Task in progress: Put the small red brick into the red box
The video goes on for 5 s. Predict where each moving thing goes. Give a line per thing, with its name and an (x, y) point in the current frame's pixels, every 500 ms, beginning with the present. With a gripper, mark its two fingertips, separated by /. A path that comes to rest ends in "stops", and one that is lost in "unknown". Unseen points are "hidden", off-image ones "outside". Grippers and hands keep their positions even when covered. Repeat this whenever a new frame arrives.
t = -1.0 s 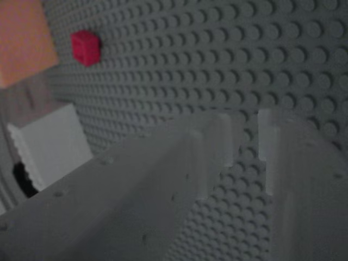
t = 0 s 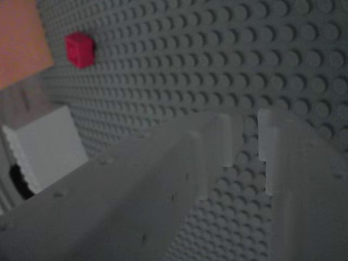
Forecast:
small red brick: (79, 50) (140, 64) (200, 78) (220, 102) (217, 124) (219, 131) (220, 136) hidden hidden hidden hidden
robot gripper: (239, 133)/(260, 133) (208, 132)/(260, 133) (178, 130)/(260, 133) (161, 129)/(260, 133) (162, 130)/(260, 133) (172, 132)/(261, 133) (184, 133)/(261, 133) (207, 133)/(260, 133) (230, 133)/(260, 132) (236, 133)/(260, 132) (238, 133)/(260, 133)

